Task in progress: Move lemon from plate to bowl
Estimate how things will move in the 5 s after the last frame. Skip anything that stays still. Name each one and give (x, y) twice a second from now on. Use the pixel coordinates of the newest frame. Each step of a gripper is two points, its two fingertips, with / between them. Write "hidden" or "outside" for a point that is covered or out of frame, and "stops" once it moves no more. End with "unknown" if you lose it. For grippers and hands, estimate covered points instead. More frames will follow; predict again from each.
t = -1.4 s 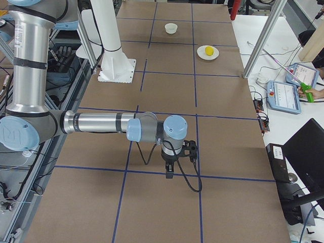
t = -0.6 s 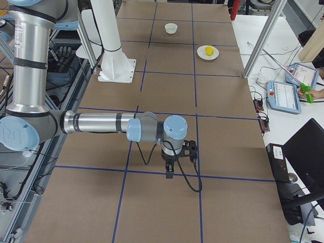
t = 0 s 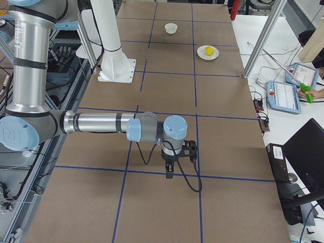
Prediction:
robot's left gripper: outside/(183, 1) (188, 12)/(186, 17) (195, 27)/(192, 32) (205, 36)/(202, 41) (213, 43)/(210, 48) (213, 45)/(210, 50) (212, 47)/(209, 52) (210, 49)/(206, 54) (209, 50)/(206, 55) stops

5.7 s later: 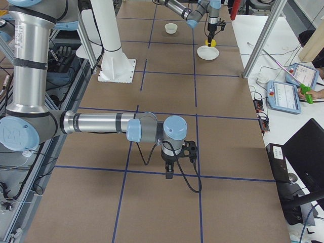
yellow lemon: (211, 43) (202, 35) (192, 28) (182, 23) (175, 20) (173, 22) (172, 25) stops
robot's left gripper: (209, 43)/(207, 46) (201, 35)/(200, 39) (187, 27)/(186, 30) (178, 22)/(177, 25) (174, 21)/(174, 24) (172, 24)/(172, 27) (172, 25)/(171, 28) (171, 24)/(170, 28) (177, 16)/(174, 19) (182, 4)/(179, 8) outside/(177, 1)

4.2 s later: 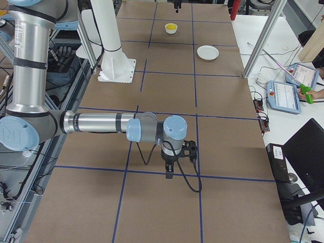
robot's left gripper: (179, 10)/(177, 14) outside/(179, 3) outside/(176, 0) outside stops

